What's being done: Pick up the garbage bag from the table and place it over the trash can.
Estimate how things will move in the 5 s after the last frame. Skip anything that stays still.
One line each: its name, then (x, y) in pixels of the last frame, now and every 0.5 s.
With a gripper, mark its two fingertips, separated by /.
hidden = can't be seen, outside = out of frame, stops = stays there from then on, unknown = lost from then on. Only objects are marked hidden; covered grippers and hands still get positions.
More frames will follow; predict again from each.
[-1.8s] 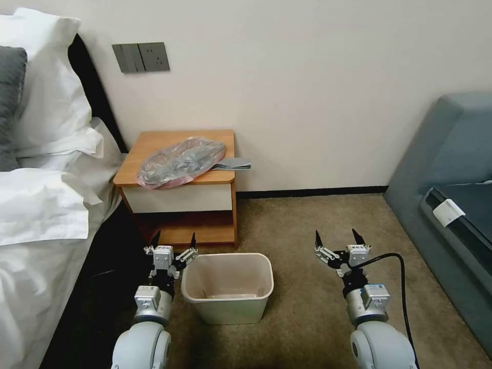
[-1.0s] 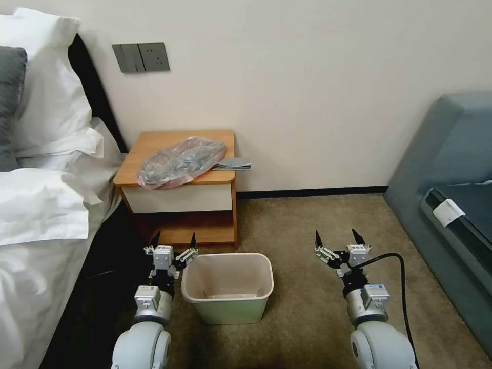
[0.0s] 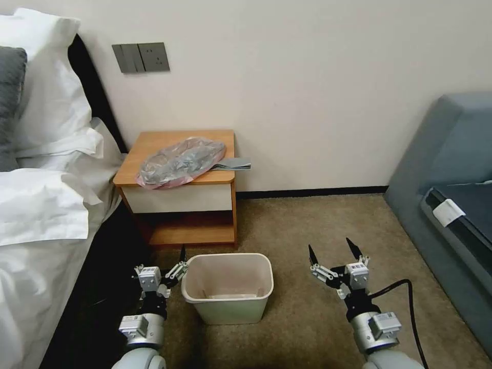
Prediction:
gray plastic garbage bag: (187, 162) (187, 162) (187, 162) (187, 162) (187, 162) (186, 163) (187, 179) (192, 215) (197, 250) (201, 261) (203, 264)
robot's left gripper: (149, 248)/(182, 245) (152, 243)/(187, 242) (140, 240)/(180, 240) (140, 243)/(179, 242) (140, 245)/(179, 243) (138, 246)/(176, 243) (136, 246)/(175, 242) (109, 225)/(154, 218) (110, 233)/(154, 223) (116, 237)/(158, 229) (117, 239)/(159, 231)
robot's right gripper: (349, 241)/(312, 248) (329, 200)/(294, 214) (275, 162)/(259, 189) (255, 149)/(247, 175) (246, 152)/(242, 168) (239, 161)/(239, 163) (238, 162)/(238, 162) (238, 200)/(238, 200) (237, 244)/(237, 245) (245, 262)/(245, 262) (248, 267)/(248, 268)

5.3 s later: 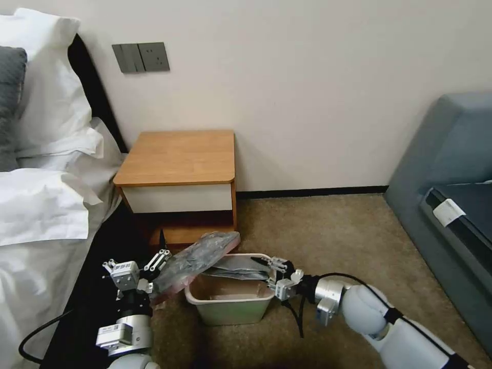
gray plastic garbage bag: (203, 266) (201, 265) (200, 265) (199, 264) (198, 263) (198, 264) (204, 265) (210, 266) (210, 267) (208, 267) (218, 269)
robot's left gripper: (119, 238)/(161, 230) (128, 239)/(168, 232) (140, 249)/(176, 243) (163, 272)/(195, 269) (181, 283)/(214, 281) (156, 255)/(192, 253) (164, 264)/(195, 263) (174, 270)/(206, 269) (165, 261)/(197, 257) (166, 269)/(195, 263) (184, 275)/(199, 272)
robot's right gripper: (253, 260)/(251, 272) (279, 250)/(277, 283) (296, 210)/(279, 244) (293, 208)/(272, 239) (292, 206)/(270, 237) (293, 206)/(271, 236) (292, 211)/(271, 242) (291, 210)/(270, 241) (289, 211)/(268, 242) (290, 214)/(270, 245) (290, 216)/(270, 247)

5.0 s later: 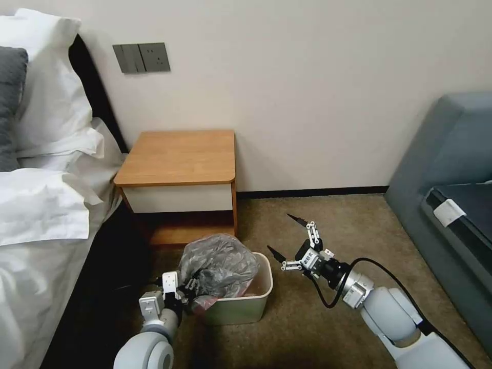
gray plastic garbage bag: (218, 269) (216, 271) (209, 245) (210, 241) (209, 240) (209, 240) (210, 239) (218, 234) (218, 234) (215, 233) (212, 229)
pale green trash can: (228, 288) (228, 286) (224, 253) (225, 249) (225, 248) (225, 248) (226, 248) (230, 248) (228, 246) (226, 245) (222, 243)
robot's left gripper: (184, 275)/(199, 272) (188, 272)/(190, 272) (177, 242)/(179, 242) (177, 235)/(179, 234) (178, 234)/(181, 234) (177, 234)/(180, 234) (178, 234)/(181, 234) (182, 228)/(185, 228) (180, 226)/(183, 226) (178, 232)/(180, 232) (169, 231)/(171, 230)
robot's right gripper: (290, 216)/(270, 247) (289, 216)/(269, 247) (277, 205)/(247, 231) (249, 206)/(231, 236) (236, 207)/(223, 229) (228, 219)/(225, 225) (227, 207)/(227, 207) (235, 191)/(234, 191) (242, 191)/(241, 191) (252, 182)/(244, 199) (269, 185)/(241, 198)

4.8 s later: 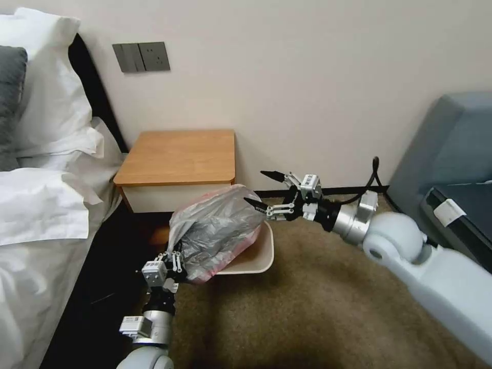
gray plastic garbage bag: (214, 231) (209, 227) (203, 222) (202, 221) (202, 221) (201, 221) (201, 220) (202, 219) (203, 219) (203, 219) (206, 225)
pale green trash can: (224, 244) (218, 240) (213, 235) (213, 234) (213, 234) (212, 231) (210, 229) (209, 226) stops
robot's left gripper: (175, 232)/(177, 232) (165, 229)/(167, 228) (164, 229)/(167, 228) (164, 228)/(167, 227) (164, 228)/(166, 227) (161, 227)/(164, 226) (158, 224)/(160, 223) stops
robot's right gripper: (265, 173)/(247, 199) (259, 216)/(228, 215) (248, 230)/(219, 228) (235, 227)/(220, 226) (228, 226)/(228, 226) (231, 232)/(231, 232) (239, 241)/(239, 241) (239, 232)/(239, 232) (238, 223)/(222, 223) (229, 230)/(229, 230) (232, 241)/(232, 241)

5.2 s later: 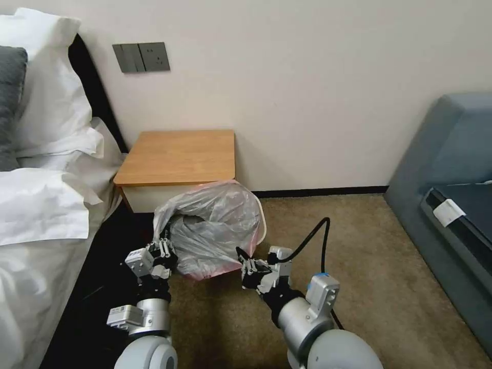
robot's right gripper: (237, 249)/(237, 249) (252, 248)/(252, 248) (260, 251)/(253, 251) (282, 212)/(254, 221) (272, 202)/(243, 216) (260, 206)/(248, 212) (256, 207)/(256, 207) (267, 198)/(267, 198) (270, 200)/(270, 200) (269, 203)/(269, 204) (266, 206)/(266, 206)

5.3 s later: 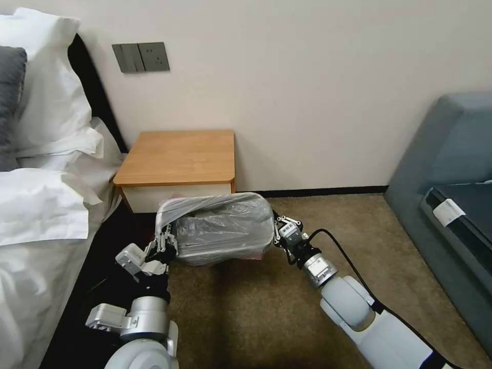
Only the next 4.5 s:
gray plastic garbage bag: (216, 228) (216, 230) (215, 232) (217, 239) (218, 244) (218, 245) (219, 245) (219, 245) (227, 264) (236, 282)
pale green trash can: (215, 227) (215, 228) (215, 230) (217, 238) (218, 243) (219, 244) (219, 245) (220, 245) (227, 264) (234, 282)
robot's left gripper: (161, 216)/(164, 214) (160, 222)/(163, 221) (162, 226)/(164, 225) (171, 225)/(174, 225) (174, 227)/(177, 227) (174, 227)/(178, 227) (176, 225)/(179, 225) (176, 230)/(179, 230) (181, 245)/(183, 245) (194, 271)/(196, 271)
robot's right gripper: (267, 208)/(267, 208) (274, 199)/(263, 208) (299, 179)/(267, 202) (252, 196)/(231, 223) (217, 235)/(214, 242) (207, 236)/(207, 236) (210, 236)/(210, 236) (207, 236)/(207, 236) (238, 221)/(238, 222) (314, 181)/(294, 188)

